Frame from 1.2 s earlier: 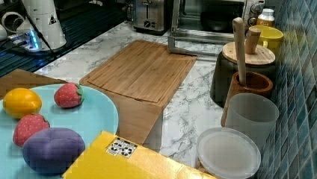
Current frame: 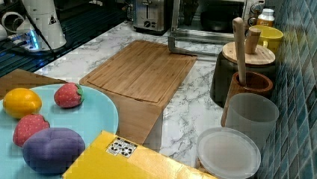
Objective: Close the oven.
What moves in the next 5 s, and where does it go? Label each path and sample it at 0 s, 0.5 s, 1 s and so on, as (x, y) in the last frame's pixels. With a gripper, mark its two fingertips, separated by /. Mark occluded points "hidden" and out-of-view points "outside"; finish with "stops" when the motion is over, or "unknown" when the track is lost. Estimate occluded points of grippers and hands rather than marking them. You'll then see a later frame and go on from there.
toaster oven door: (206, 42) (206, 42) (206, 42) (206, 42) (206, 42) (206, 42) (206, 42) (206, 42) (206, 42) (206, 39) (207, 33)
black robot gripper: outside outside outside (206, 37)/(208, 36) (207, 44)/(210, 43) (204, 48)/(207, 47) (202, 49)/(206, 47) (198, 51)/(202, 50) (196, 52)/(200, 50) (198, 44)/(202, 43) (201, 34)/(205, 32)

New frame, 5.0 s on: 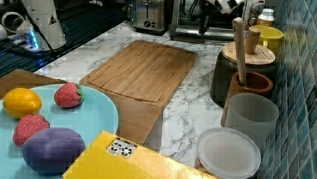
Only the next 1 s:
toaster oven door: (207, 33) (208, 25) (209, 18)

